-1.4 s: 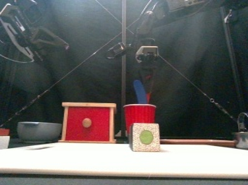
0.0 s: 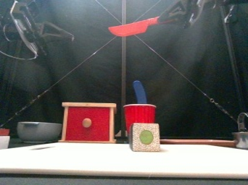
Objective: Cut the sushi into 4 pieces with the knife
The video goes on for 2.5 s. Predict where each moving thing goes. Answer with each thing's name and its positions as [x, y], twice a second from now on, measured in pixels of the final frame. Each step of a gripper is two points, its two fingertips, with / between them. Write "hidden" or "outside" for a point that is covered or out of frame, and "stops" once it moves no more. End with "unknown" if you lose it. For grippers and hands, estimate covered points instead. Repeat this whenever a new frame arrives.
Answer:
red plastic knife: [137, 27] [137, 39] [135, 52] [134, 60] stops
robot's left gripper: [68, 36]/[68, 36] [72, 32]/[70, 24] [89, 45]/[84, 27] [103, 59]/[100, 44] [108, 69]/[105, 56] [108, 69]/[106, 61]
robot's right gripper: [160, 15]/[159, 17] [166, 30]/[166, 32] [166, 38]/[165, 40] [164, 47]/[163, 48] stops

